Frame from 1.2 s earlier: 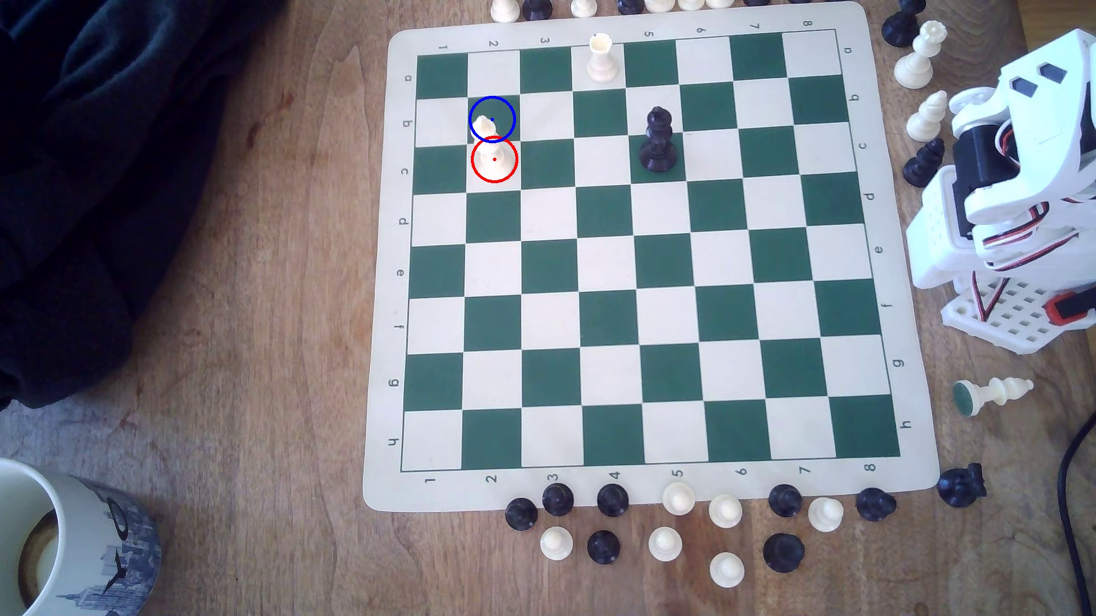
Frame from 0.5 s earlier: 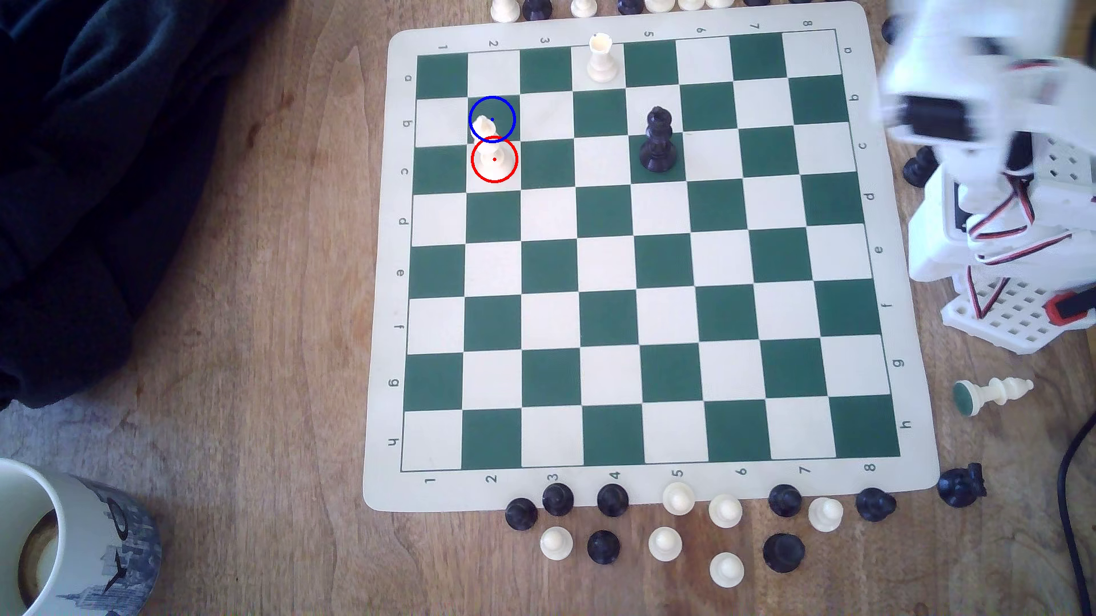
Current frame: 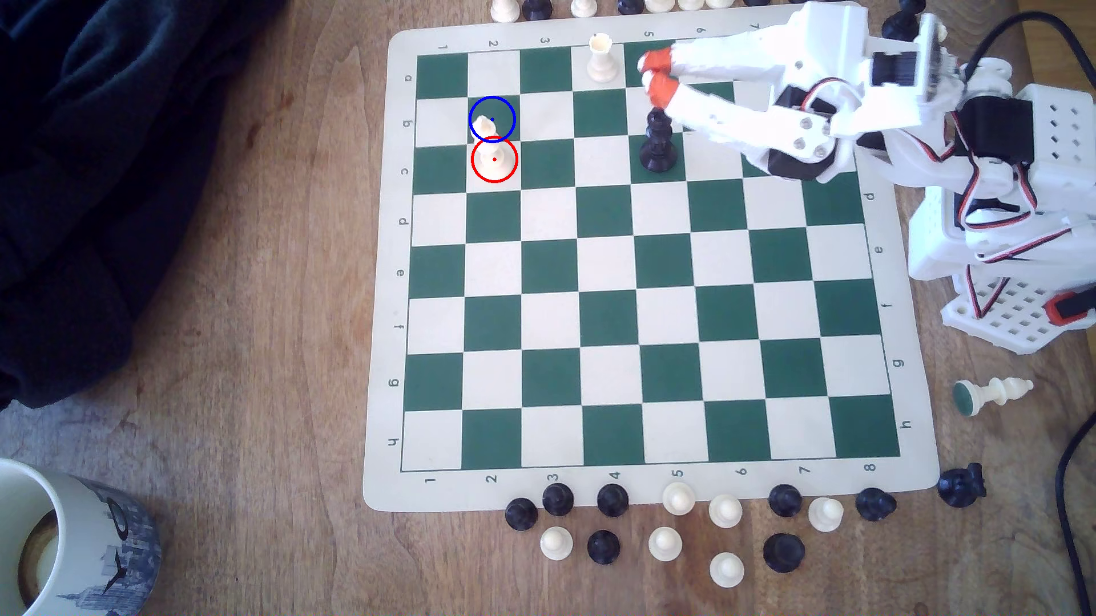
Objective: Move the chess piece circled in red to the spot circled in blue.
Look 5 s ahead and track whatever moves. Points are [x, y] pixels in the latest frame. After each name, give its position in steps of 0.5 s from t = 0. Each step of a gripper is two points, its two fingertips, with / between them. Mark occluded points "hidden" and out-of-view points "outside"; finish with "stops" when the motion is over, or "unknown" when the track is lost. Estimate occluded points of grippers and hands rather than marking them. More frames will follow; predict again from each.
white chess king: [491, 147] [491, 147] [491, 147] [491, 147] [491, 147] [491, 147] [491, 147] [491, 147] [491, 147] [478, 139] [466, 95]
gripper: [636, 102]/[636, 102] [568, 143]/[568, 140] [514, 156]/[517, 139] [514, 163]/[521, 137] [521, 174]/[529, 149] [516, 174]/[526, 144] [476, 147]/[487, 119] [476, 161]/[484, 136] [479, 162]/[483, 150] [478, 167]/[481, 157] [465, 106]/[468, 95]

